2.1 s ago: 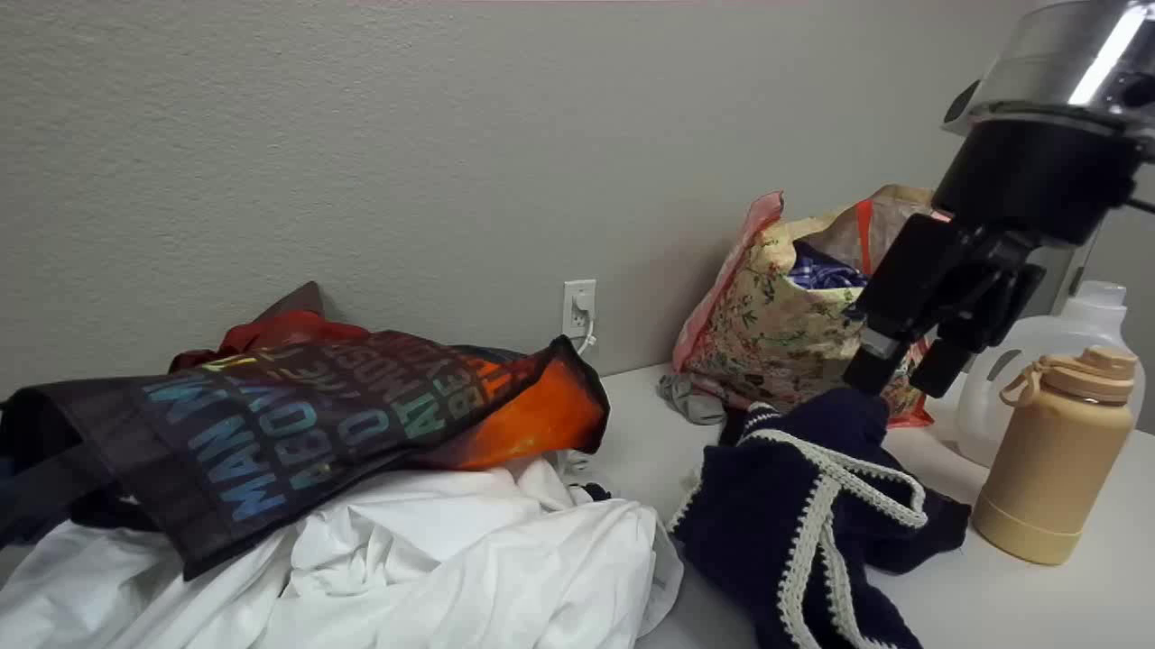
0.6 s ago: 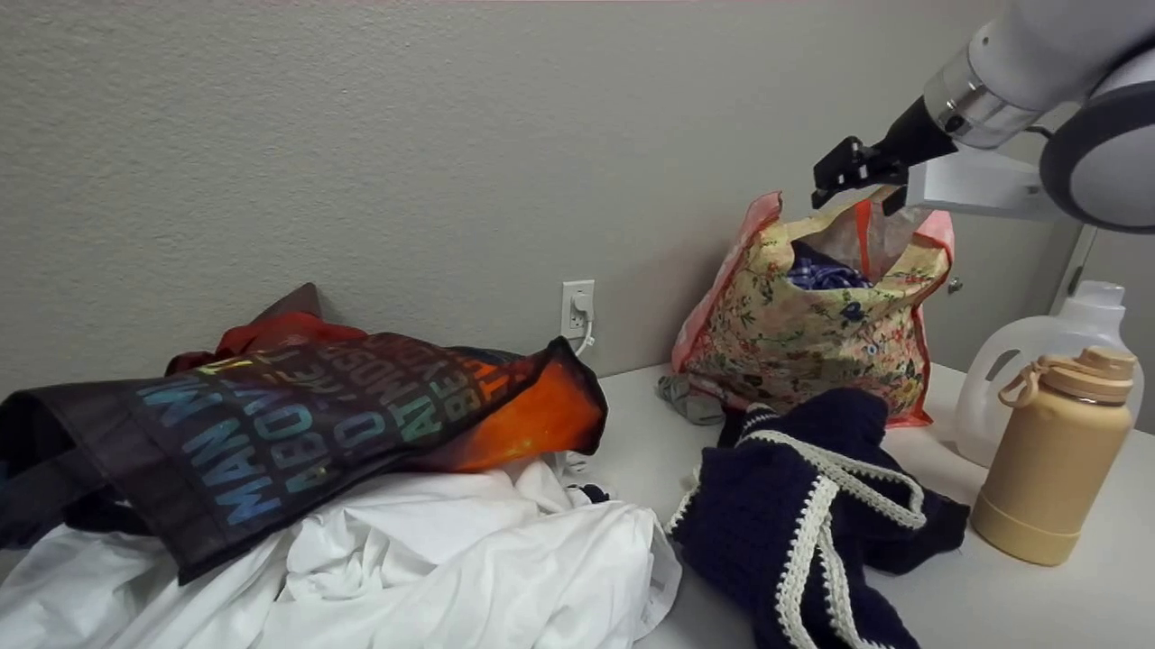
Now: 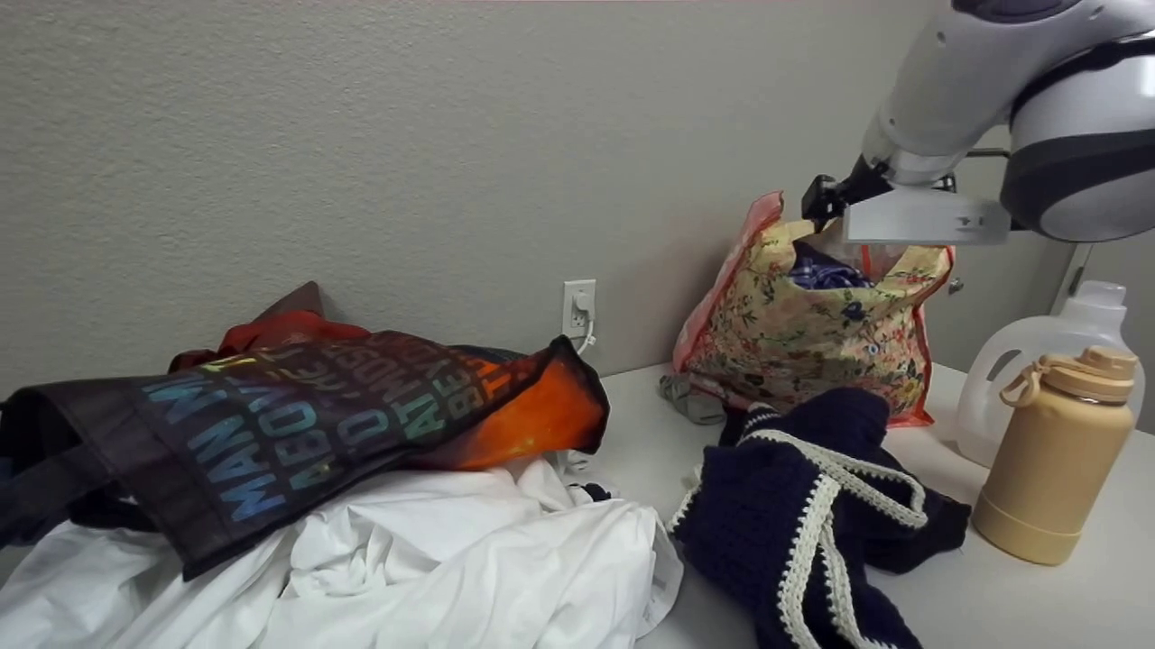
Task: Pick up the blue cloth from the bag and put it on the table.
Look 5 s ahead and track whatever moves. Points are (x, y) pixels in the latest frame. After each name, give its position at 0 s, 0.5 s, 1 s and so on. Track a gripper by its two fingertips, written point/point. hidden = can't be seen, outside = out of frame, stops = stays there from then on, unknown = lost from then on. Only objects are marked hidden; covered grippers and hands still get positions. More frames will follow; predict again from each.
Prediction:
blue plaid cloth: (825, 281) (823, 285) (819, 292) (818, 293) (821, 281) (824, 243) (857, 183) (893, 139) (879, 126) (832, 121) (791, 117)
gripper: (890, 225)/(819, 226) (870, 261)/(802, 265) (831, 296)/(779, 295) (798, 300)/(781, 299) (803, 289)/(799, 288) (832, 204)/(827, 203) (894, 78)/(888, 77) outside outside outside outside

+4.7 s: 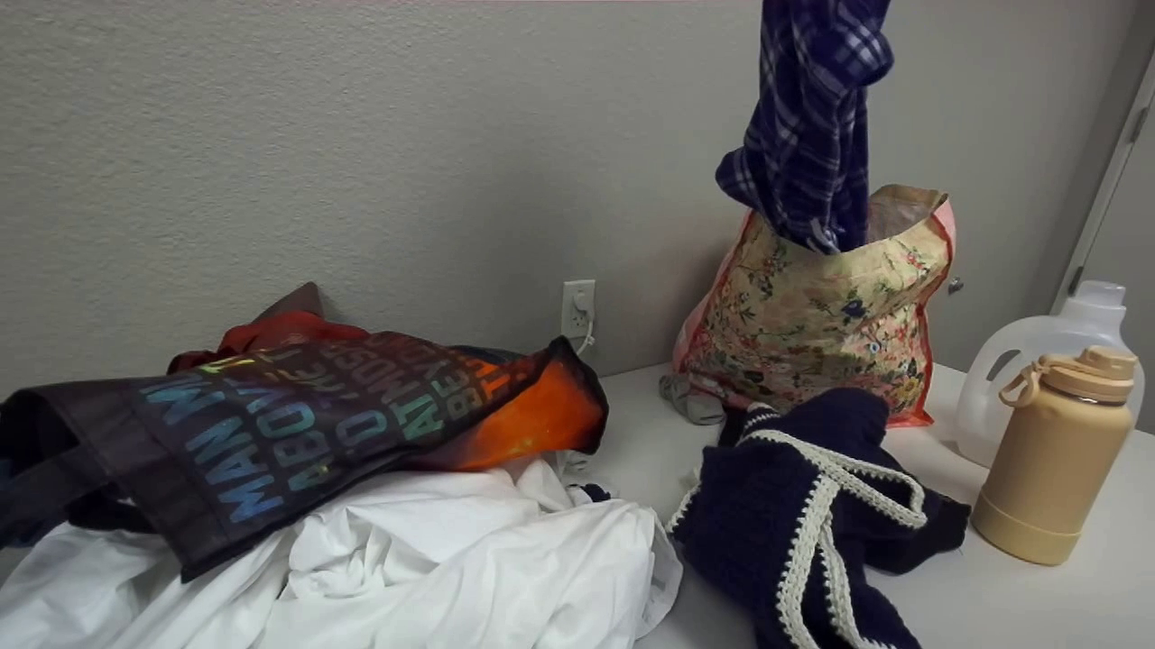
blue plaid cloth: (810, 117) (774, 117) (706, 151) (624, 201) (601, 269) (684, 366) (744, 426) stops
gripper: outside outside outside outside (596, 3)/outside (760, 297)/(755, 296) (920, 374)/(878, 377) (923, 315)/(844, 309) (846, 310)/(776, 287) (795, 278)/(763, 263) (776, 285)/(774, 285)

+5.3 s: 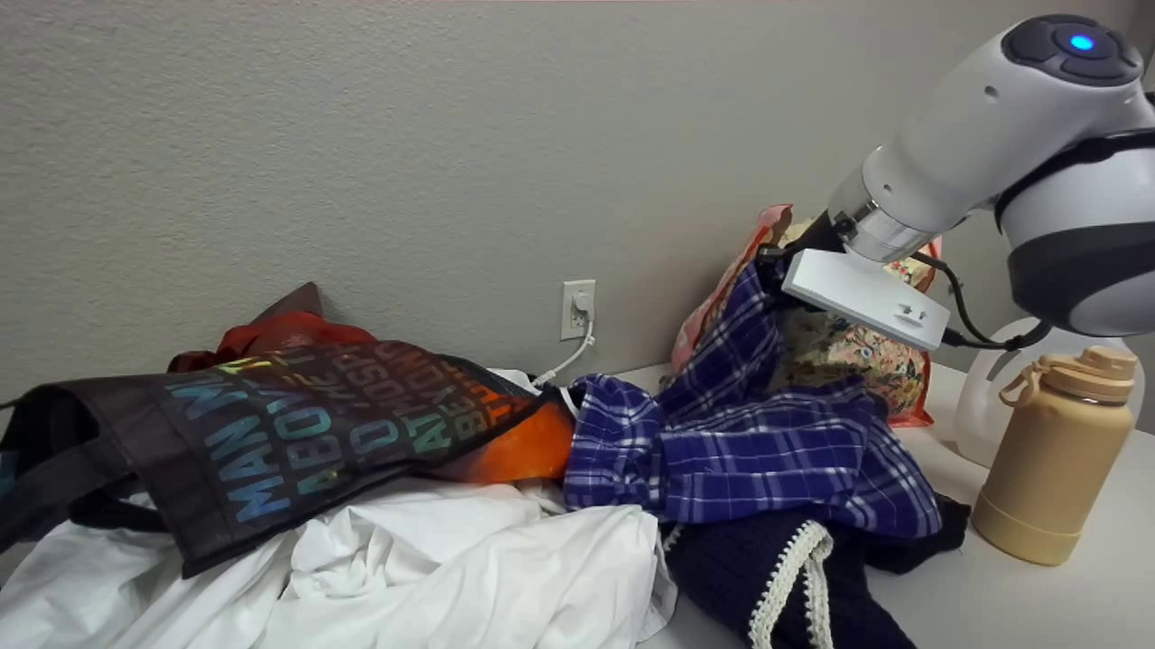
blue plaid cloth: (744, 434) (741, 434) (740, 439) (753, 448) (765, 476) (778, 505) (787, 523) stops
gripper: (767, 310)/(766, 309) (749, 282)/(747, 281) (677, 315)/(675, 314) (792, 362)/(790, 362) (834, 485)/(832, 485) outside outside (689, 481)/(687, 482) (766, 389)/(750, 391) (794, 382)/(738, 390) (820, 314)/(750, 322)

